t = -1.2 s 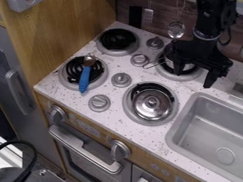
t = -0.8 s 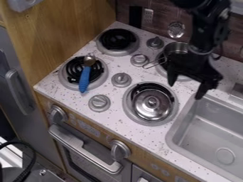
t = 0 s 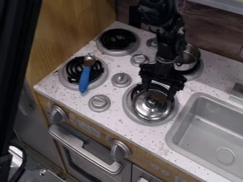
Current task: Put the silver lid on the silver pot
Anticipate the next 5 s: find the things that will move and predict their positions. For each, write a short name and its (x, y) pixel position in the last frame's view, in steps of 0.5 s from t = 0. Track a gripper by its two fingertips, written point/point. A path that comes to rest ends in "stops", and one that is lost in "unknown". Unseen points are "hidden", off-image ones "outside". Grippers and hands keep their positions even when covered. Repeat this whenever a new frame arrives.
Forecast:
silver lid: (152, 105) (152, 104) (153, 106) (153, 112) (153, 113) (153, 113) (153, 113) (153, 113) (162, 100) (172, 83) (179, 70)
black robot gripper: (146, 91)/(169, 100) (140, 99)/(160, 106) (149, 101)/(160, 104) (153, 104)/(157, 105) (149, 103)/(161, 107) (143, 100)/(165, 109) (142, 103)/(166, 113) (143, 110)/(163, 120) (153, 99)/(168, 106) (166, 83)/(176, 87) (174, 70)/(181, 72)

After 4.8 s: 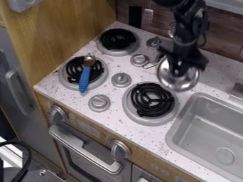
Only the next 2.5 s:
silver lid: (178, 73) (179, 66) (181, 59) (182, 51) (183, 62) (181, 68)
black robot gripper: (173, 73)/(180, 75) (175, 65)/(182, 68) (176, 58)/(183, 60) (178, 50)/(185, 52) (178, 60)/(186, 62) (174, 61)/(191, 65)

